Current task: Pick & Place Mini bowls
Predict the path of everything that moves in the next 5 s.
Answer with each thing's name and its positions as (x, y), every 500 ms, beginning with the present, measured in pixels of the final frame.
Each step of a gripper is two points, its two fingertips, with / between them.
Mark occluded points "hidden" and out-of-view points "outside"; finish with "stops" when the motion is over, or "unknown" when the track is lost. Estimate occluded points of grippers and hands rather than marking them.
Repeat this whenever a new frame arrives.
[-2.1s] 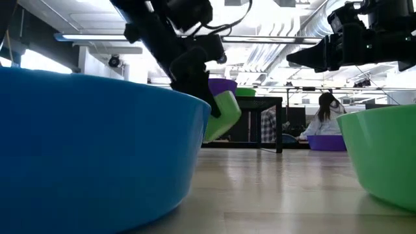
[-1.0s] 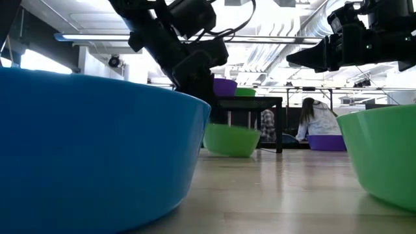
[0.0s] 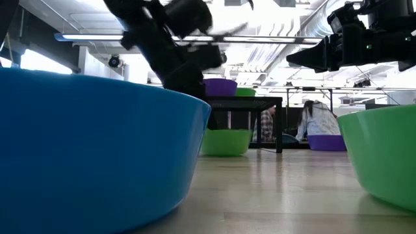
green plastic bowl: (225, 142) (225, 142) (225, 142) (225, 142) (225, 142) (225, 142) (226, 143) (228, 143) (230, 102) (237, 50) (237, 65)
robot's left gripper: (215, 126)/(215, 126) (196, 75)/(196, 75) (161, 66)/(161, 66) (155, 75)/(155, 75) stops
robot's right gripper: (286, 58)/(286, 58) (286, 57)/(286, 57) (280, 49)/(280, 49) (256, 64)/(256, 64) (246, 104)/(251, 106) (245, 129)/(253, 131) (239, 139)/(246, 141) (240, 141)/(241, 141) (234, 107)/(234, 107) (243, 51)/(243, 51) (246, 72)/(246, 72)

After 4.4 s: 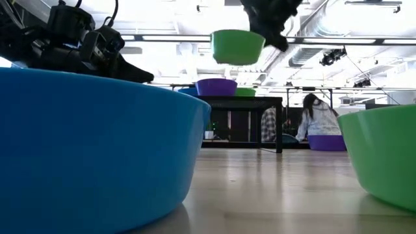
green plastic bowl: (237, 47) (237, 62) (237, 77) (238, 82) (239, 87) (239, 91) stops
robot's right gripper: (242, 56)/(242, 56) (247, 66)/(247, 66) (244, 80)/(244, 80) (243, 88)/(243, 88) (243, 88)/(245, 89) (245, 89)/(249, 90) (240, 84)/(243, 85) (232, 66)/(232, 66) (267, 45)/(267, 45) (310, 83)/(312, 83) (328, 118)/(340, 119)

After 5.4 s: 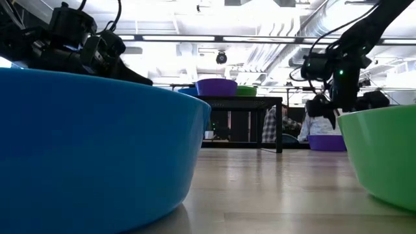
purple plastic bowl: (328, 143) (328, 143) (328, 143) (327, 143) (328, 143) (330, 143) (332, 143) (303, 143) (266, 142) (244, 142) (243, 139)
robot's right gripper: (334, 130)/(349, 128) (334, 135)/(345, 135) (337, 141)/(349, 140) (329, 147)/(342, 147) (321, 129)/(330, 132) (320, 129)/(325, 128) (326, 147)/(326, 146) (318, 128)/(318, 128) (249, 139)/(249, 139) (251, 107)/(256, 108) (260, 129)/(271, 134)

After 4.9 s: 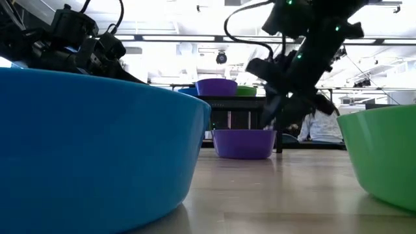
purple plastic bowl: (244, 144) (238, 118) (232, 93) (222, 62) (219, 68) (218, 77) (217, 78) (217, 78) (217, 77) (216, 81) (215, 84)
robot's right gripper: (263, 127)/(273, 132) (265, 138)/(269, 140) (257, 122)/(257, 122) (231, 54)/(232, 54) (228, 72)/(228, 73) (226, 79)/(226, 79) (223, 80)/(224, 81) (223, 80)/(223, 80) (224, 80)/(224, 80) (221, 85)/(223, 86) (225, 78)/(227, 79)

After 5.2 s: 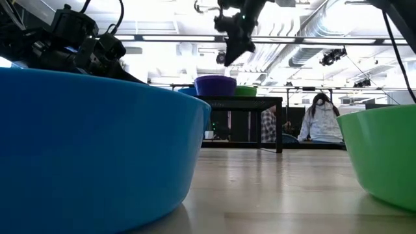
blue plastic bowl: (81, 151) (81, 151) (81, 151) (81, 151) (81, 151) (100, 152) (122, 153) (147, 145) (139, 142) (146, 142) (148, 142)
robot's left gripper: (149, 87)/(149, 87) (147, 91)/(147, 91) (143, 86)/(143, 86) (157, 63)/(157, 63) (136, 82)/(134, 70) (123, 131)/(128, 117) (127, 152)/(127, 151) (143, 136)/(143, 137) (132, 141)/(132, 141) (138, 133)/(141, 133) (153, 95)/(154, 95)
robot's right gripper: (224, 66)/(225, 66) (200, 51)/(200, 51) (245, 43)/(245, 43) (282, 61)/(282, 61) (289, 67)/(289, 67) (317, 58)/(317, 58) (344, 46)/(344, 46) (345, 46)/(345, 46) (325, 55)/(325, 55) (304, 59)/(304, 59) (295, 64)/(295, 64)

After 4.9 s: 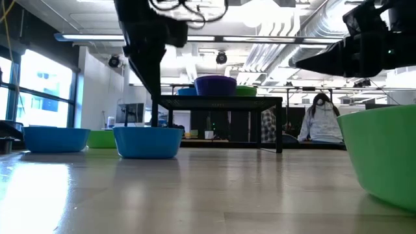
blue plastic bowl: (148, 142) (148, 142) (148, 142) (149, 95) (154, 56) (172, 52) (184, 66) (189, 75) (194, 84) (192, 85) (191, 87)
robot's left gripper: (157, 98)/(158, 98) (140, 112)/(141, 111) (133, 144)/(134, 148) (132, 127)/(132, 127) (165, 51)/(165, 51) (181, 50)/(181, 50) (195, 68)/(195, 68) (201, 71)/(201, 71) (201, 86)/(201, 86) (198, 87)/(198, 87) (197, 88)/(198, 88)

